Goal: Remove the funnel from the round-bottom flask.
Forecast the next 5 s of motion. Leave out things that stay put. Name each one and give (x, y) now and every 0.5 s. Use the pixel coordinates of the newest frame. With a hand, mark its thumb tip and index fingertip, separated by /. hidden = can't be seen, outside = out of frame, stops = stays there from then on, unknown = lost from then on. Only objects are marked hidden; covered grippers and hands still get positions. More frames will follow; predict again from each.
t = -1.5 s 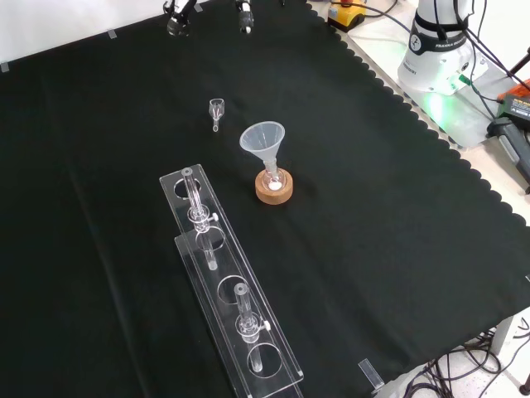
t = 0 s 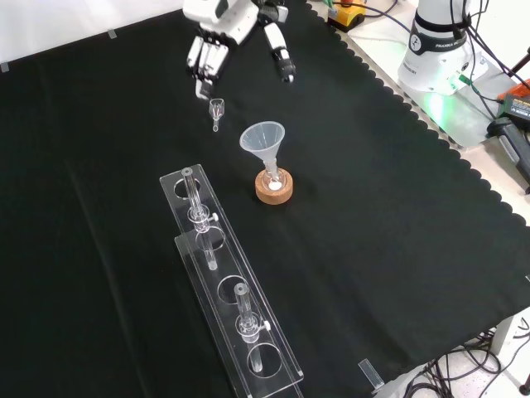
white five-fingered robot hand: (289, 79)/(204, 95) (282, 96)/(202, 115) (261, 103)/(190, 119) (275, 113)/(200, 131) (287, 128)/(208, 148) (290, 122)/(211, 140) (299, 125)/(220, 144) (299, 135)/(221, 157) (294, 140)/(217, 162) (290, 142)/(217, 160) (284, 143)/(220, 155)

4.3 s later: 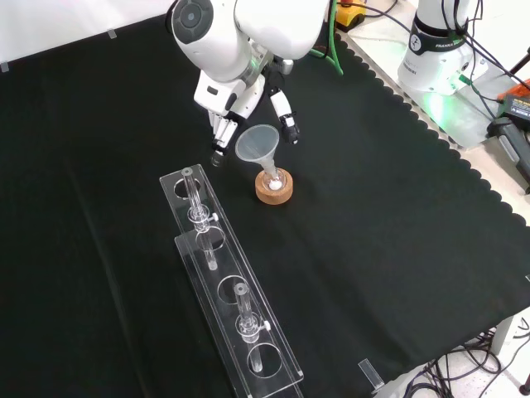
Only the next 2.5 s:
translucent plastic funnel: (259, 149) (257, 147) (254, 145) (248, 116) (246, 66) (249, 24)
white five-fingered robot hand: (292, 141)/(216, 163) (287, 142)/(219, 157) (281, 144)/(221, 152) (275, 119)/(218, 126) (274, 75)/(214, 72) (276, 34)/(216, 22)

